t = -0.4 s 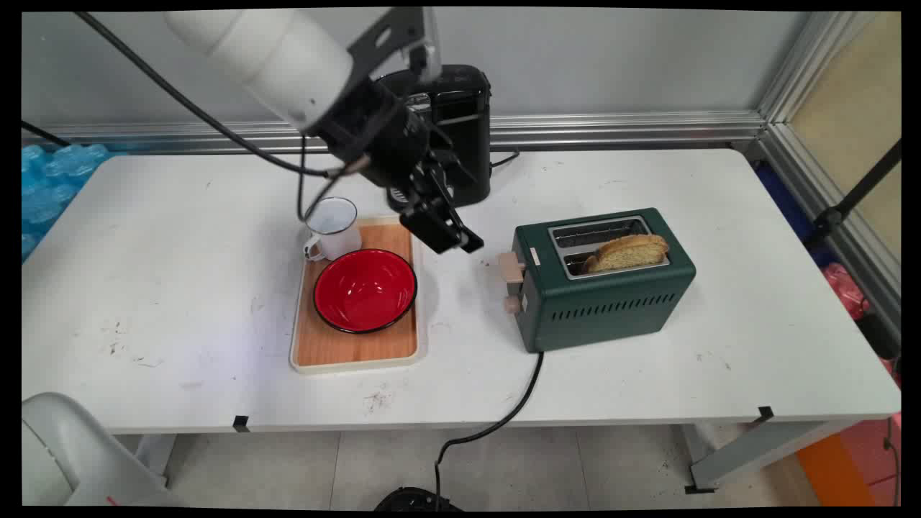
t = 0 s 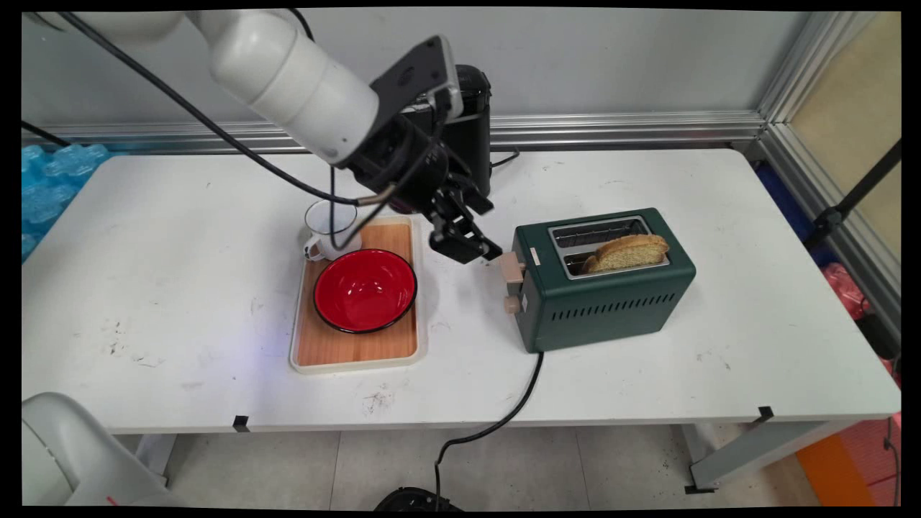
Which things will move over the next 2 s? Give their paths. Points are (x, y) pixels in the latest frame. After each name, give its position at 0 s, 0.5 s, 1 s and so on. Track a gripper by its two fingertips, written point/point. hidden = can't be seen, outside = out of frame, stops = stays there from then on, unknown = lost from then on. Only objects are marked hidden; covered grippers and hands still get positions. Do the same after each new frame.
beige toaster lever: (509, 268) (509, 268) (509, 274) (509, 282) (509, 288)
black robot gripper: (491, 258)/(499, 250) (503, 251)/(509, 244) (506, 261)/(511, 254) (509, 272)/(513, 265) (511, 282)/(515, 275)

